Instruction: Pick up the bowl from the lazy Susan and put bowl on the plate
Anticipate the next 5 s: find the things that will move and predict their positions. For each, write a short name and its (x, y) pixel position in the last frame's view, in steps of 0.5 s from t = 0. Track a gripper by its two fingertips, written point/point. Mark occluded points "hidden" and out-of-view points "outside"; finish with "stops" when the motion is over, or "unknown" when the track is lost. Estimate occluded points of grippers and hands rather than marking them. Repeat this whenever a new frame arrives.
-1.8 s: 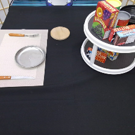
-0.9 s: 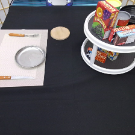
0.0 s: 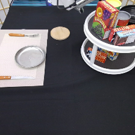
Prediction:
black bowl: (132, 15) (132, 15) (132, 15) (132, 15) (132, 15) (132, 14) (130, 13) stops
red raisins box: (105, 20) (105, 20) (105, 20) (105, 20) (105, 20) (107, 21) (111, 24) stops
red butter box: (97, 55) (97, 55) (97, 55) (97, 55) (97, 55) (98, 57) (102, 59) stops
gripper: (83, 12)/(100, 3) (82, 19)/(98, 11) (79, 22)/(94, 15) (80, 26)/(93, 19) (80, 27)/(93, 20) (80, 30)/(94, 22) (81, 35)/(94, 27) (79, 36)/(92, 26) (76, 27)/(89, 16) (80, 20)/(93, 9) (83, 24)/(97, 15)

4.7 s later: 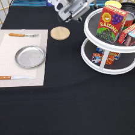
black bowl: (130, 12) (130, 12) (129, 12) (126, 11) (118, 11) (115, 11) (115, 11) (115, 11) (114, 11) (114, 11) (110, 12)
red raisins box: (112, 24) (112, 24) (112, 24) (117, 26) (126, 27) (130, 27) (130, 27) (130, 27) (131, 27) (131, 27) (134, 26)
green parmesan canister: (110, 15) (110, 15) (110, 15) (111, 17) (114, 20) (115, 21) (115, 21) (115, 21) (116, 21) (116, 21) (119, 22)
red butter box: (103, 59) (103, 59) (103, 59) (108, 60) (117, 60) (121, 60) (121, 60) (121, 60) (121, 60) (122, 60) (126, 59)
blue and yellow can: hidden hidden hidden (94, 40) (92, 45) (91, 46) (91, 46) (91, 46) (91, 47) (92, 47) (93, 50)
gripper: (82, 21)/(96, 10) (83, 25)/(96, 17) (81, 28)/(95, 20) (80, 31)/(94, 23) (82, 37)/(97, 31) (81, 38)/(95, 31) (79, 26)/(94, 16) (81, 21)/(95, 13) (80, 26)/(94, 18) (80, 27)/(94, 20) (79, 32)/(93, 24)

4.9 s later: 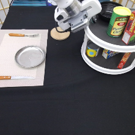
black bowl: (111, 12) (106, 13) (104, 15) stops
green parmesan canister: (119, 22) (122, 23) (124, 23) stops
red butter box: (125, 59) (128, 57) (130, 56) stops
blue and yellow can: (93, 50) (96, 53) (99, 55) (100, 56) stops
gripper: (79, 31)/(93, 23) (79, 36)/(94, 28) (81, 38)/(95, 31) (85, 41)/(100, 34) (81, 40)/(96, 31) (74, 27)/(91, 15) (72, 11)/outside (72, 12)/(89, 0) (74, 13)/(91, 5) (79, 10)/(96, 1) (82, 14)/(99, 7)

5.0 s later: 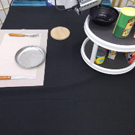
black bowl: (104, 15) (104, 15) (103, 12) (101, 6) (95, 2) (77, 8) (61, 14) (49, 21) (38, 31) (31, 38) (27, 42)
gripper: (82, 14)/(99, 7) (85, 13)/(96, 10) (89, 13)/(90, 13) (89, 6)/(89, 6) outside (60, 4)/(61, 4) (47, 9)/(47, 9) (39, 15)/(39, 15) (33, 24)/(33, 24) (29, 30)/(29, 30) (27, 36)/(27, 36)

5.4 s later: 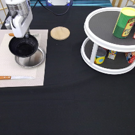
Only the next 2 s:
black bowl: (23, 46) (28, 48) (29, 51) (29, 52) (29, 53)
gripper: (29, 36)/(28, 37) (32, 39)/(32, 39) (33, 43)/(33, 43) (33, 45)/(32, 45) (32, 38)/(30, 43)

